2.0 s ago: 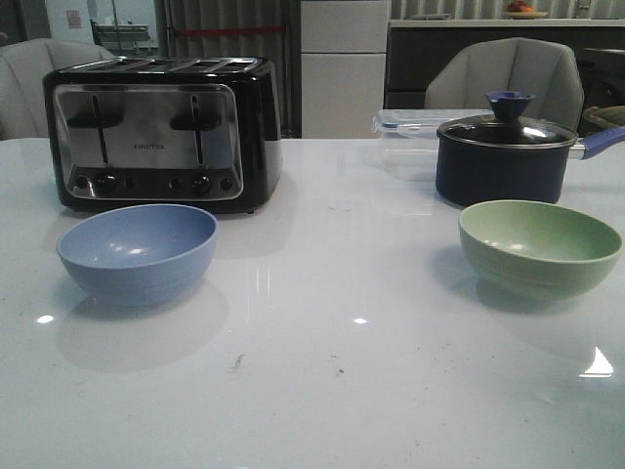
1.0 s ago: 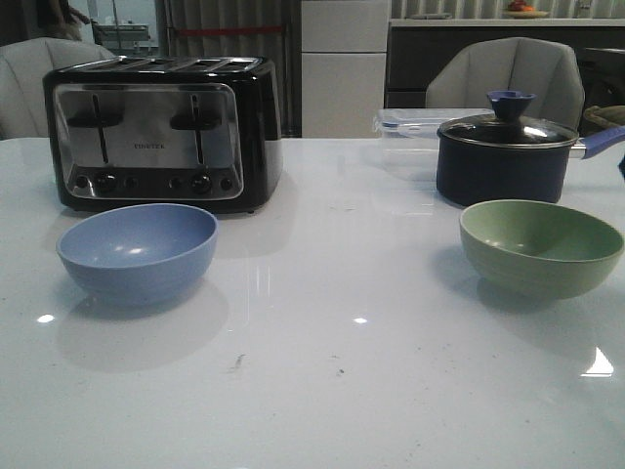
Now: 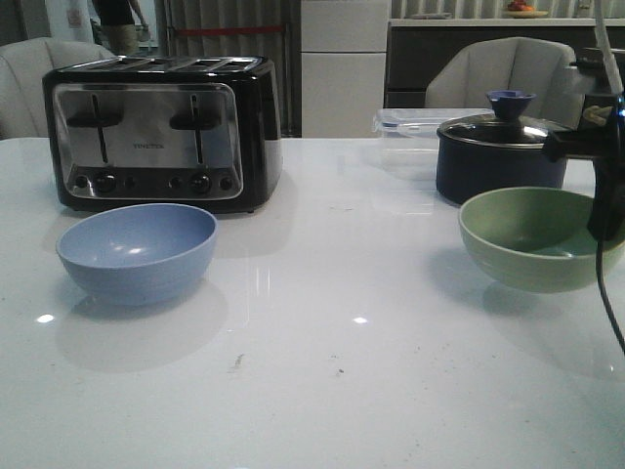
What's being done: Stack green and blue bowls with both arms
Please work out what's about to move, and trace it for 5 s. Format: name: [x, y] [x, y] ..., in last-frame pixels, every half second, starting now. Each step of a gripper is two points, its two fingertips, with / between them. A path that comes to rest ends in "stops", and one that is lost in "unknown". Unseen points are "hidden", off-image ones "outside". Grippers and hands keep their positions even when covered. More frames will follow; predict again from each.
green bowl: [543, 239] [371, 238] [326, 261] [309, 289] [296, 312] stops
blue bowl: [138, 254] [138, 254] [138, 254] [138, 254] [138, 254] [138, 254] [138, 254] [176, 207] [223, 151] [297, 249] [295, 281]
robot's left gripper: outside outside outside outside outside [29, 204]/[92, 210] [65, 261]/[108, 263] [83, 226]/[96, 226] [170, 151]/[183, 150] [236, 237]/[249, 239] [228, 249]/[270, 255]
robot's right gripper: [601, 242]/[623, 244] [426, 206]/[445, 206] [363, 302]/[383, 299] [354, 221]/[407, 213] [446, 179]/[504, 163] [524, 132]/[583, 118] stops

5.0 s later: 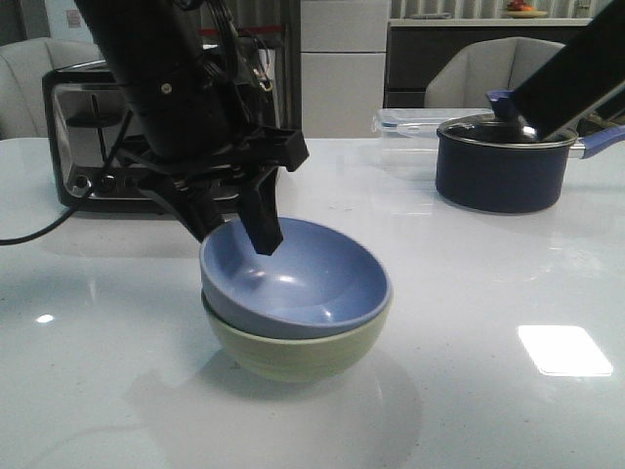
robot's left gripper: [228, 248]/[270, 255] [104, 84]/[139, 89] outside outside outside outside outside outside stops
robot's right gripper: [524, 132]/[582, 118] [524, 132]/[582, 118] [557, 125]/[613, 102] outside outside outside outside outside outside outside outside

